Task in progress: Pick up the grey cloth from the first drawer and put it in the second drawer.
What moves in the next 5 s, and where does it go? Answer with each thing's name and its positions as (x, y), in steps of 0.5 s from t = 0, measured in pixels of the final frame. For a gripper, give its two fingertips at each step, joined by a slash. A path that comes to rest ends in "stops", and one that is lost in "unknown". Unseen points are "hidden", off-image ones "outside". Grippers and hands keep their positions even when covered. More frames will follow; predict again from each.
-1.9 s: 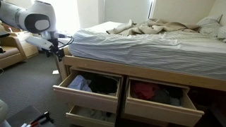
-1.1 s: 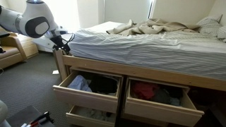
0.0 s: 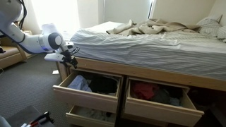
gripper: (76, 68)/(67, 67) (67, 69)/(57, 68) (70, 73)/(60, 72) (70, 67)/(60, 66) (70, 67)/(60, 66) (77, 80)/(69, 78) (78, 87)/(70, 85) (81, 90)/(74, 89) (74, 90)/(66, 90) (81, 83)/(75, 83) (82, 89)/(77, 88)

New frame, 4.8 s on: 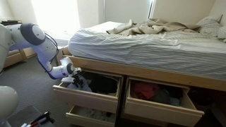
grey-blue cloth: (79, 85) (79, 85) (79, 85) (79, 85) (80, 86) (80, 86) (80, 86) (80, 86) (80, 85) (81, 82) (85, 79)
gripper: (82, 87)/(78, 87) (82, 88)/(76, 87) (80, 87)/(72, 87) (80, 87)/(72, 87) (80, 89)/(73, 89) (81, 92)/(75, 91) (78, 93)/(76, 92) (75, 94)/(74, 94) (79, 81)/(78, 81) (79, 71)/(79, 71) (80, 64)/(79, 63)

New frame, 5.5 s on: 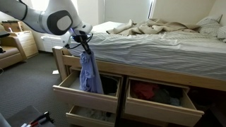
grey-blue cloth: (90, 75) (100, 69) (98, 73) (118, 63) (136, 55) (149, 49) (155, 50) (151, 61) (147, 66) (143, 70) (171, 79)
gripper: (90, 53)/(90, 53) (94, 36)/(94, 35) (94, 38)/(94, 37) (116, 5)/(116, 4) outside outside outside (151, 28)/(152, 27) (132, 44)/(133, 44) (151, 40)/(151, 40) (187, 25)/(188, 24)

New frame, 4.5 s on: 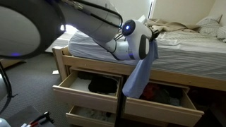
grey-blue cloth: (142, 70) (173, 79) (164, 65) (158, 56) (175, 71) (152, 67) (138, 65) (146, 69) (146, 73) (146, 78) (146, 80)
gripper: (153, 39)/(154, 39) (185, 27)/(186, 25) (154, 31)/(155, 30) (183, 7)/(184, 6) (158, 17)/(159, 16) (146, 24)/(146, 23) (150, 22)/(151, 21) (149, 30)/(149, 30) (148, 45)/(148, 45) (152, 55)/(153, 55) (159, 64)/(160, 64)

